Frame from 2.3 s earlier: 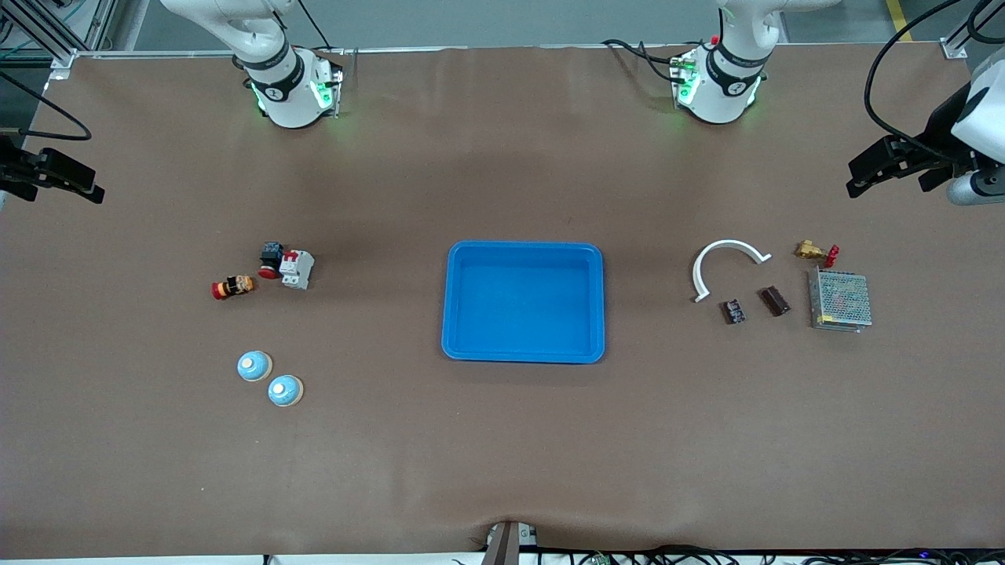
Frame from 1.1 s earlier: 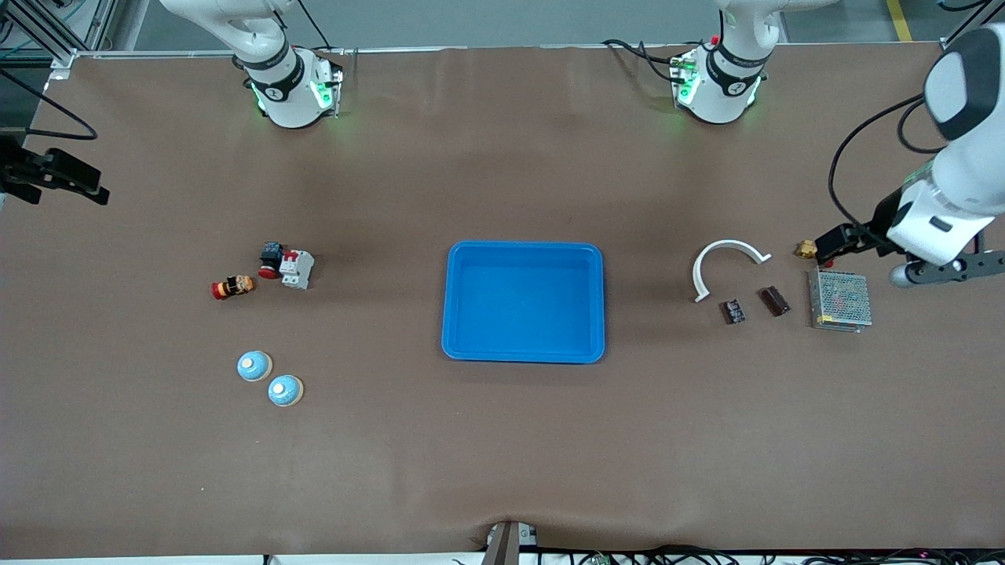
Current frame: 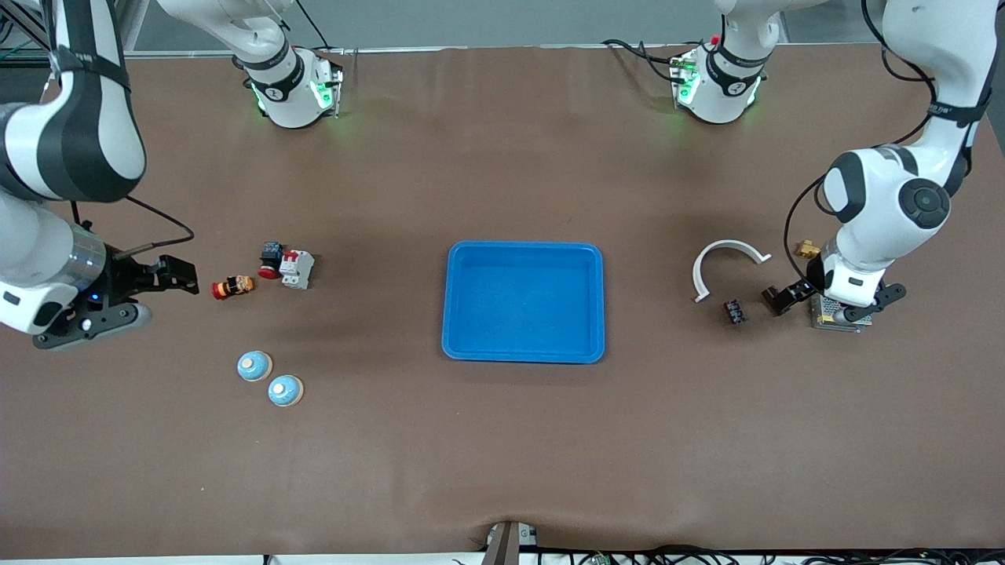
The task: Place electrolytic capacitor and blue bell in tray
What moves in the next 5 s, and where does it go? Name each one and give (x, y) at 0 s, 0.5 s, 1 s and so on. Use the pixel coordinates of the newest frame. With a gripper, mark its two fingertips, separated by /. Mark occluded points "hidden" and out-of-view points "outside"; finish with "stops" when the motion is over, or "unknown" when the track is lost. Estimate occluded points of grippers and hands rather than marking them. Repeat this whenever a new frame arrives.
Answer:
dark brown electrolytic capacitor: (774, 300) (774, 300) (774, 300) (774, 300) (768, 300) (718, 288) (647, 258) hidden hidden hidden hidden
robot's left gripper: (779, 308)/(809, 292) (764, 309)/(786, 296) (765, 307)/(784, 295) (764, 303)/(776, 296) (762, 303)/(774, 296) (715, 292)/(728, 283) (637, 259)/(650, 251) (597, 246)/(610, 236) (569, 268)/(578, 256) (568, 277)/(576, 265) (564, 278)/(572, 265)
robot's right gripper: (140, 307)/(195, 289) (162, 346)/(209, 317) (191, 376)/(229, 342) (208, 388)/(240, 351) (216, 388)/(244, 351) (225, 382)/(252, 346) (234, 378)/(261, 343) (239, 378)/(266, 343) stops

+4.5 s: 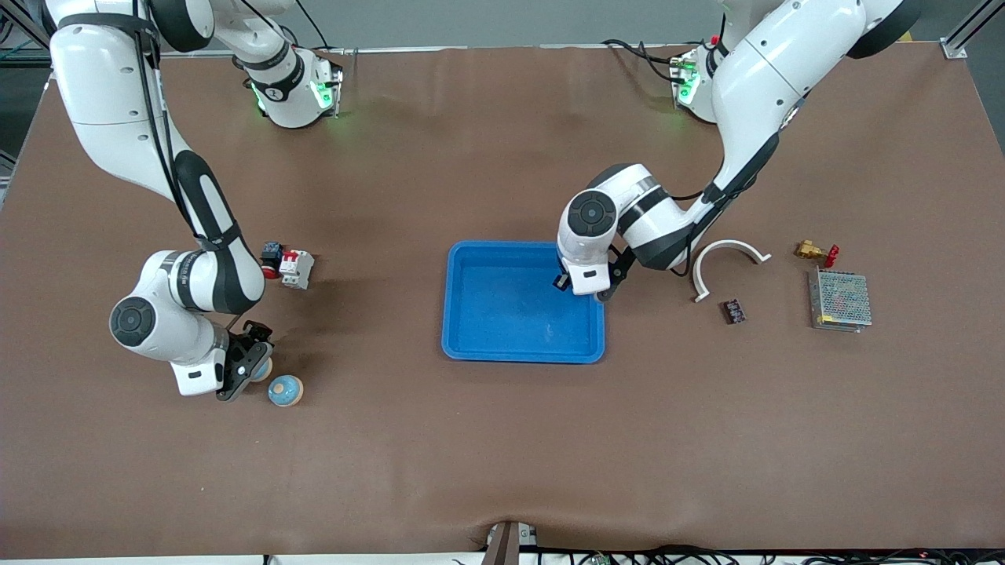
blue bell: (257, 364) (259, 363) (256, 365) (253, 367) (302, 349) (384, 321) hidden hidden hidden hidden hidden
robot's left gripper: (568, 277)/(576, 265) (564, 278)/(572, 265) (563, 294)/(584, 262) (610, 312)/(635, 275) (696, 322)/(728, 290) (740, 318)/(776, 294) (728, 320)/(757, 303) (724, 316)/(749, 302) (729, 313)/(746, 304) (730, 313)/(743, 306) (725, 321)/(738, 313)
robot's right gripper: (241, 379)/(268, 345) (246, 376)/(266, 350) (248, 376)/(267, 352) (241, 378)/(261, 354) (284, 354)/(312, 335) (373, 317)/(404, 309) (447, 289)/(478, 287) (462, 295)/(492, 293) (469, 289)/(498, 286) stops

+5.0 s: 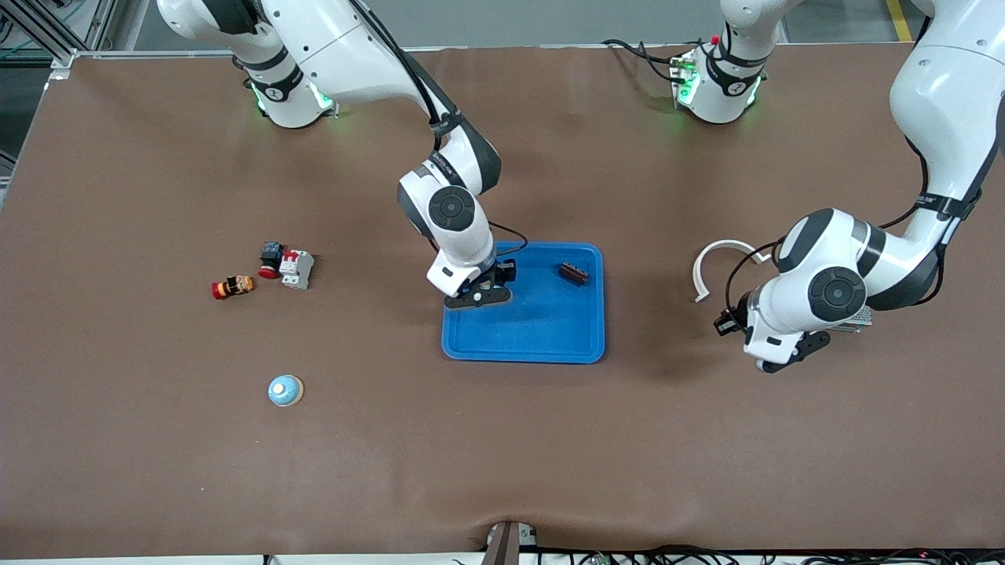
short black electrolytic capacitor: (729, 320) (685, 320) (638, 319) (595, 323) (573, 326) hidden hidden (570, 326) stops
robot's left gripper: (725, 321)/(739, 313) (682, 322)/(696, 313) (638, 314)/(650, 303) (592, 319)/(603, 308) (565, 329)/(574, 317) (565, 328)/(574, 317) (560, 337)/(580, 311) (558, 348)/(585, 317) (596, 353)/(632, 325) (658, 361)/(700, 334) (741, 337)/(791, 316)
robot's right gripper: (473, 288)/(501, 284) (475, 289)/(501, 285) (468, 289)/(507, 283) (454, 285)/(496, 279) (392, 305)/(437, 291) (302, 353)/(342, 324) (284, 367)/(319, 333) (262, 395)/(294, 359) (261, 405)/(290, 368) stops

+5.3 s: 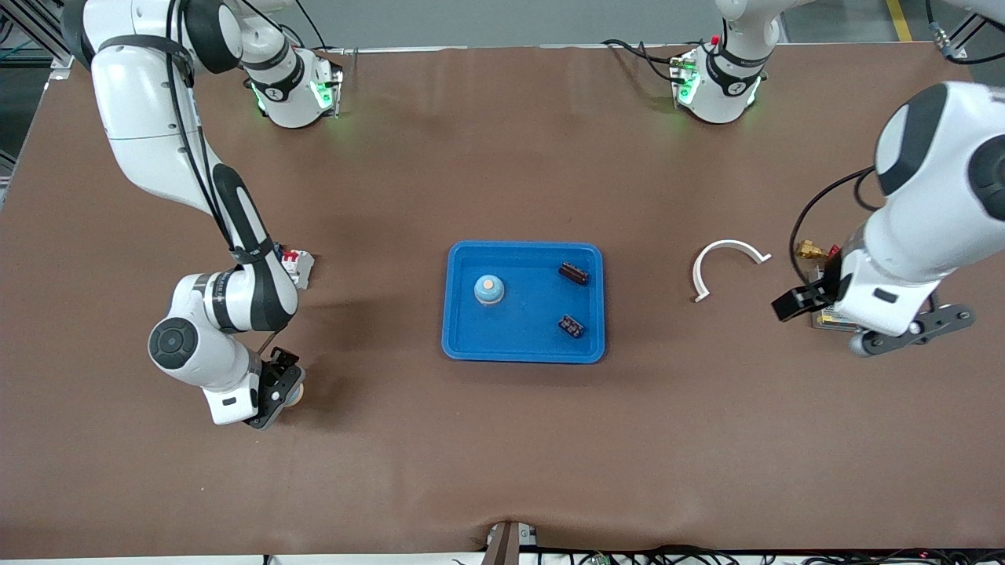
blue bell: (286, 391) (286, 391) (286, 391) (288, 391) (298, 388) (349, 366) (399, 347) (444, 334) (470, 330) hidden hidden
robot's left gripper: (785, 315)/(841, 296) (808, 288)/(868, 270) (800, 284)/(861, 267) (807, 275)/(866, 256) (816, 251)/(882, 236) (849, 246)/(919, 234) (845, 220)/(912, 209) (844, 202)/(910, 191) (827, 196)/(893, 186) (835, 196)/(901, 186) (853, 195)/(921, 189)
robot's right gripper: (266, 411)/(293, 375) (269, 410)/(296, 374) (270, 410)/(296, 374) (275, 405)/(294, 379) (281, 403)/(301, 377) (322, 381)/(346, 359) (382, 347)/(412, 336) (429, 330)/(461, 326) (457, 327)/(488, 325) (468, 323)/(497, 321) (471, 323)/(500, 321)

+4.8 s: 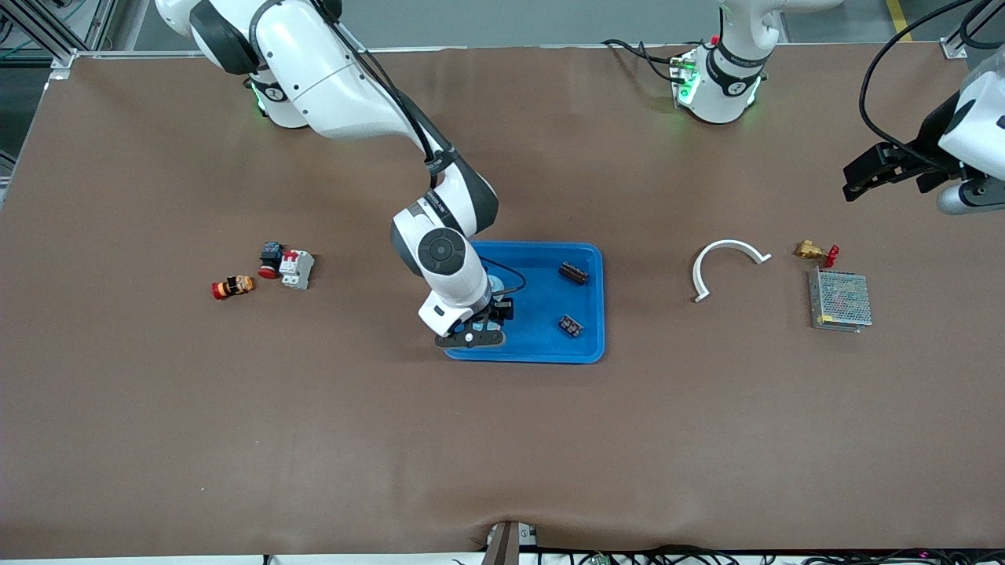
robot's right gripper: (471, 323)/(500, 321) (472, 323)/(502, 321) (473, 323)/(503, 321) (467, 325)/(508, 322) (449, 306)/(494, 303) (388, 257)/(440, 249) (288, 197)/(343, 185) (146, 195)/(203, 182) (109, 194)/(169, 185) (57, 182)/(120, 177) (46, 181)/(111, 175)

